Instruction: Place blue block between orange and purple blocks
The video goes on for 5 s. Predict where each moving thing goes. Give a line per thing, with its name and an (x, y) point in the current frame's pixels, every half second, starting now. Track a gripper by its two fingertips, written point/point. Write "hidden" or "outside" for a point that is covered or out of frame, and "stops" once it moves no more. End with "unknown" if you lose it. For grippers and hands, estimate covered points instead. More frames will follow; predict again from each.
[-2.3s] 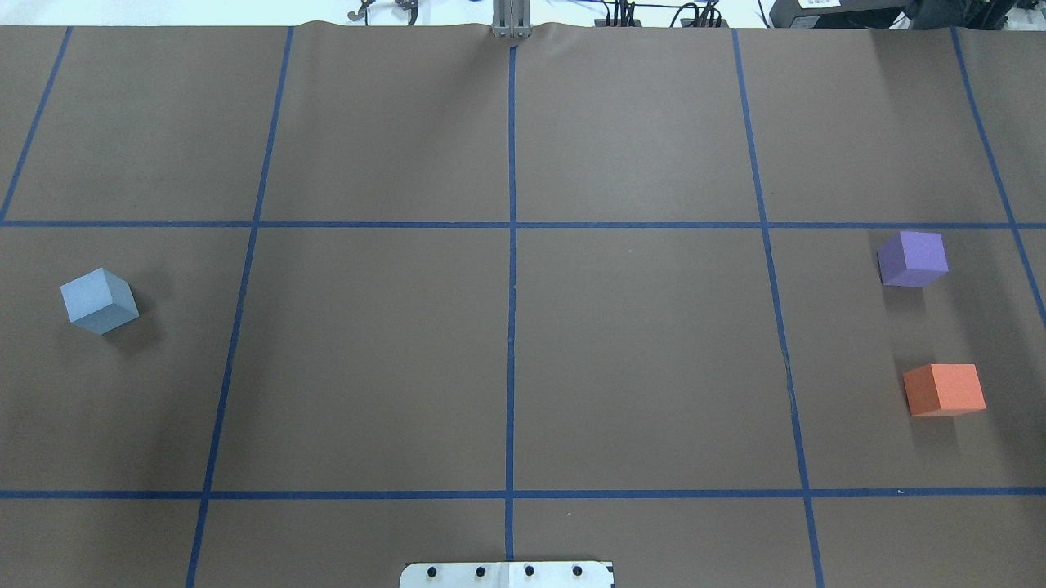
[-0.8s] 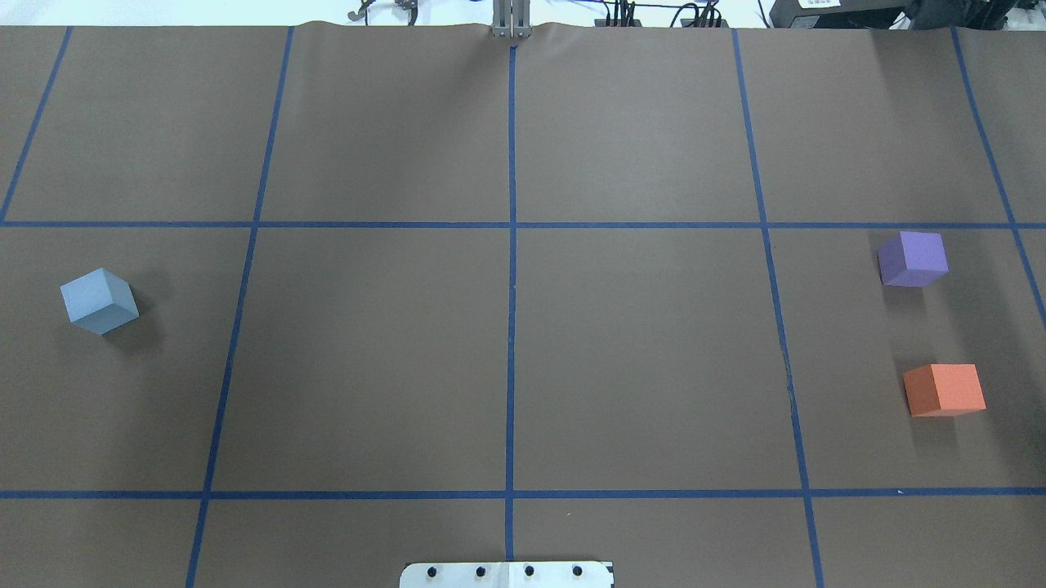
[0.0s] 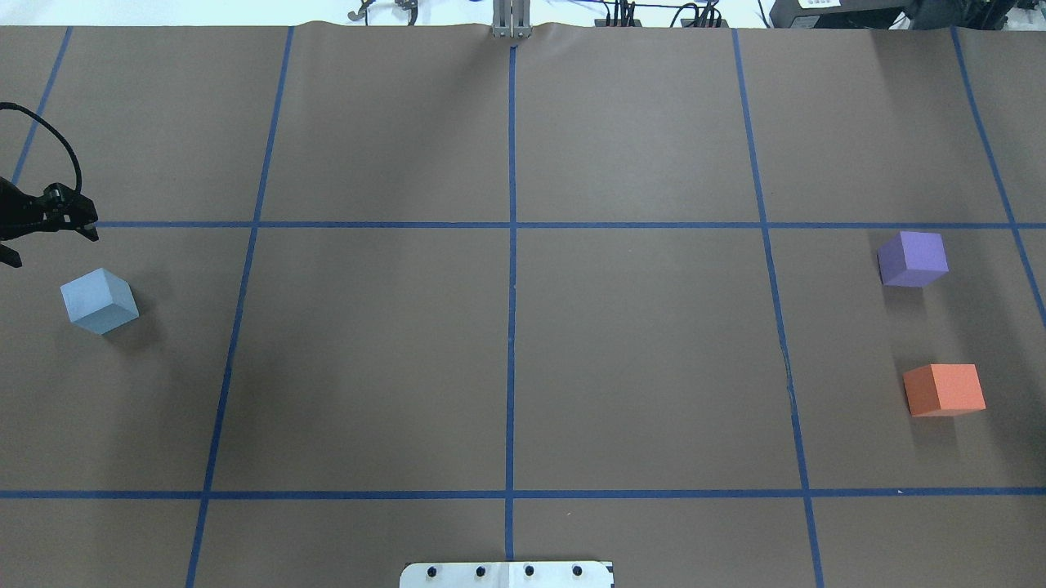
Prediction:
light blue block: (100, 302) (100, 302) (100, 302) (99, 302) (99, 303) (105, 300) (193, 279) (356, 255) (488, 244) (518, 248) (518, 255)
robot's left gripper: (18, 259)/(90, 236) (24, 281)/(93, 255) (52, 293)/(116, 266) (55, 301)/(118, 275) (68, 317)/(129, 294) (80, 317)/(121, 302) (146, 292)/(188, 277) (346, 261)/(384, 256) (481, 246)/(516, 245) (496, 251)/(533, 250) (484, 248)/(544, 245)

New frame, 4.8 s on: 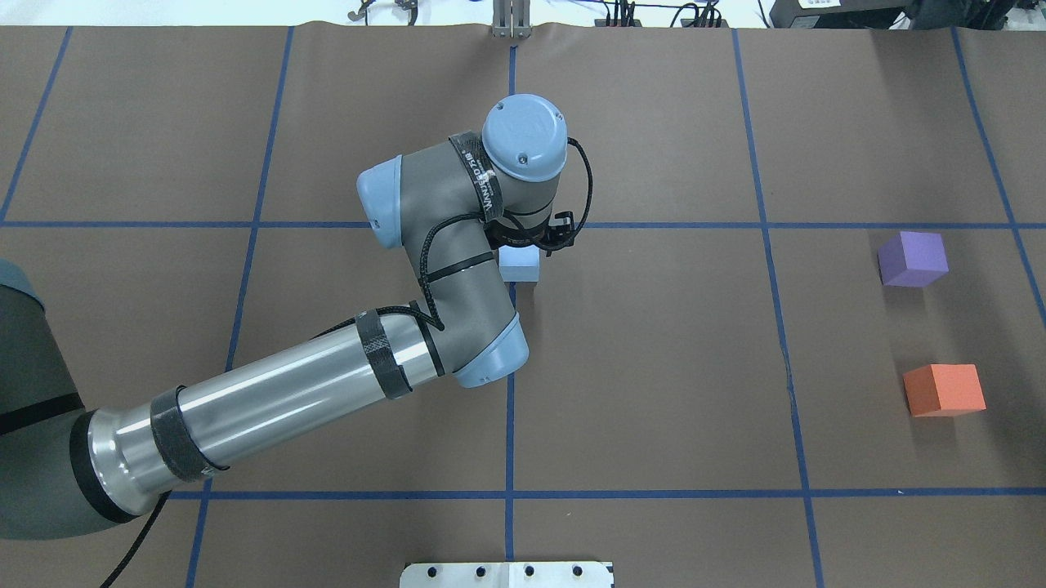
light blue block: (518, 255) (518, 255) (518, 255) (518, 255) (518, 255) (518, 255) (518, 255) (518, 255) (520, 255) (517, 237) (621, 228)
robot's left gripper: (487, 253)/(540, 251) (470, 211)/(532, 205) (359, 175)/(424, 173) (207, 178)/(273, 184) (99, 164)/(166, 178) stops
robot's right gripper: outside (1039, 128)/outside (766, 126)/(837, 132) (564, 168)/(635, 172) (493, 208)/(558, 203) (492, 241)/(552, 234) (499, 254)/(557, 246) (493, 253)/(551, 245) (495, 252)/(547, 246) (490, 231)/(525, 228) (595, 219)/(634, 217)

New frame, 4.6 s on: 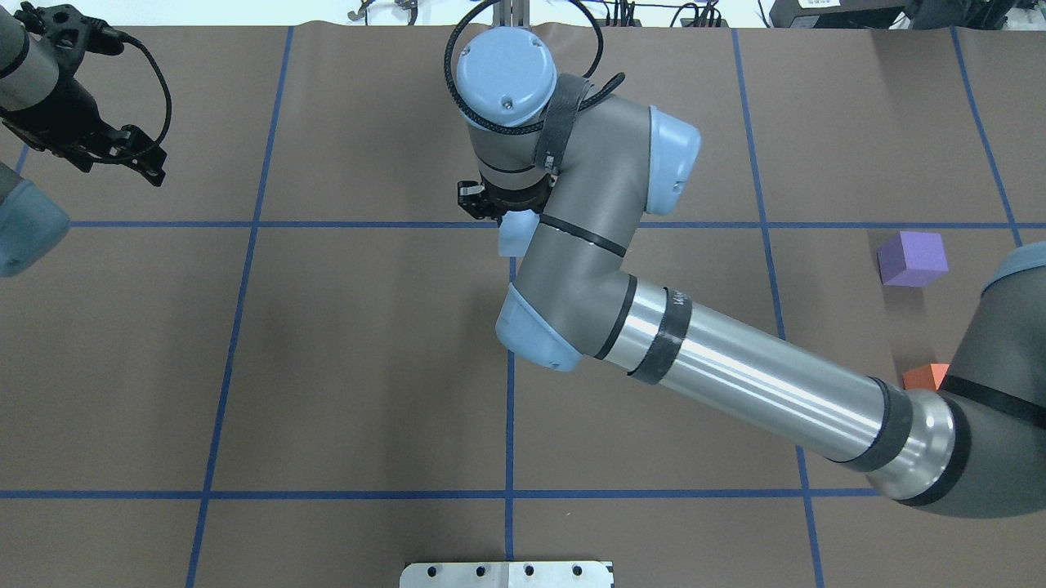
light blue block: (520, 229) (663, 227) (768, 239) (869, 252) (951, 266) (943, 283) (934, 299) (925, 303) (919, 302) (927, 307) (931, 312)
robot's right gripper: (504, 223)/(540, 221) (642, 217)/(681, 214) (779, 223)/(818, 216) (887, 237)/(925, 230) (938, 257)/(974, 251) (937, 271)/(972, 266) (916, 294)/(950, 287) (903, 296)/(937, 289) (901, 296)/(935, 290) (910, 303)/(943, 297) (914, 305)/(950, 299)

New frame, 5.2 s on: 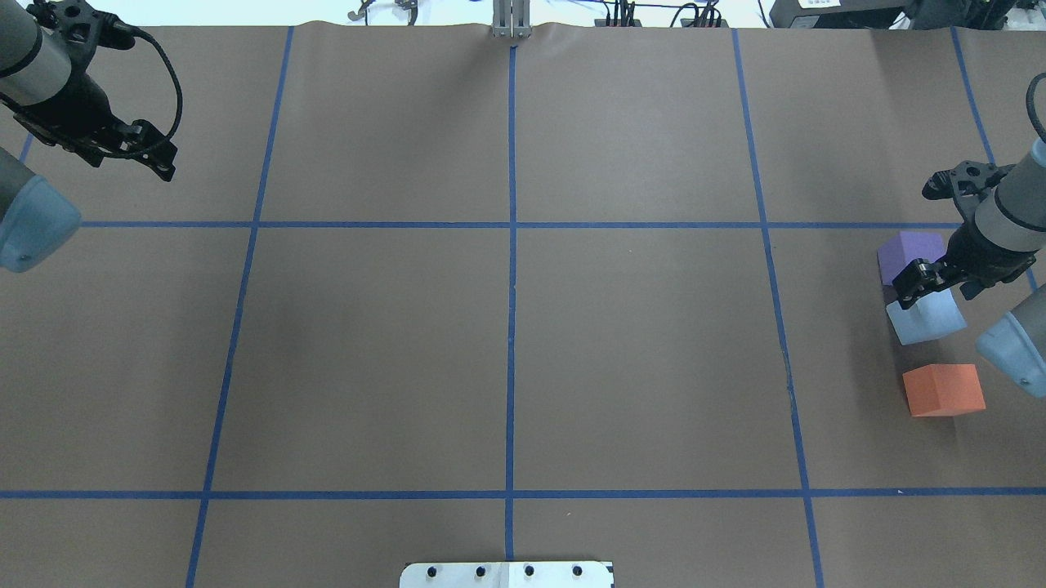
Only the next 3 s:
robot's left gripper: (102, 161)/(169, 175) (100, 160)/(166, 174) outside/(57, 149) outside outside outside outside
robot's right gripper: (906, 303)/(960, 295) (923, 289)/(988, 280) (1036, 258)/outside outside outside stops

